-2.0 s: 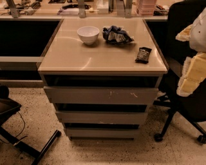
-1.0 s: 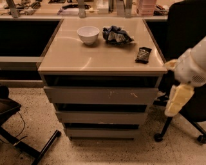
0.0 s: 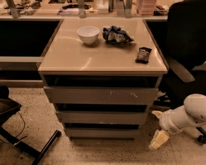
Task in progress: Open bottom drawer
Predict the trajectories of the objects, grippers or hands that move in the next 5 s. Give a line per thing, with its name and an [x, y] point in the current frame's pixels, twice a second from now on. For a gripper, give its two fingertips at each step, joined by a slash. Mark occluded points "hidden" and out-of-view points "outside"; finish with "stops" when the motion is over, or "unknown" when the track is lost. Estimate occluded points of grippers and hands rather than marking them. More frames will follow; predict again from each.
robot gripper: [152, 112]/[151, 148] [149, 113]/[147, 148] [138, 114]/[134, 144] [133, 117]/[125, 144] [129, 121]/[122, 149] [123, 128]/[114, 155] [120, 129]/[110, 153] [120, 127]/[109, 153] [115, 123]/[106, 153] [118, 124]/[108, 153] [126, 125]/[114, 153]

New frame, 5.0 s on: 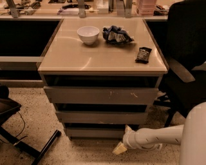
robot gripper: [126, 125]/[114, 153] [129, 125]/[117, 152] [127, 128]/[116, 155] [125, 132]/[115, 160] [123, 137]/[116, 164] [123, 135]/[117, 162] [121, 127]/[117, 154] [120, 127]/[116, 154] [119, 126]/[116, 154] [116, 125]/[112, 152] [113, 124]/[109, 150]

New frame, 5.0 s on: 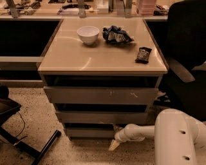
gray drawer: [102, 131] [102, 131] [102, 131] [102, 131] [102, 132] [101, 132] [101, 133] [101, 134] [101, 136] [101, 137] [101, 138]
robot gripper: [113, 124]/[109, 150] [116, 124]/[111, 148] [115, 124]/[110, 149] [115, 124]/[108, 146] [113, 125]/[108, 143] [111, 126]/[108, 138] [110, 129]/[108, 137] [110, 131]/[108, 139] [110, 135]/[108, 142] [110, 137]/[109, 145] [110, 139]/[109, 147]

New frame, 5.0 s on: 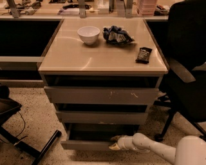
gray drawer: [101, 138] [101, 139] [101, 140] [101, 140] [101, 141] [100, 143] [100, 144] [100, 145] stops
robot gripper: [110, 139]/[109, 147] [111, 141]/[109, 150] [111, 143]/[109, 152] [111, 145]/[109, 154] [110, 146]/[109, 155] [110, 150]/[109, 159] [111, 152]/[109, 161] [111, 153]/[109, 163] [111, 154]/[109, 163] [112, 155]/[110, 164] [112, 156]/[110, 164]

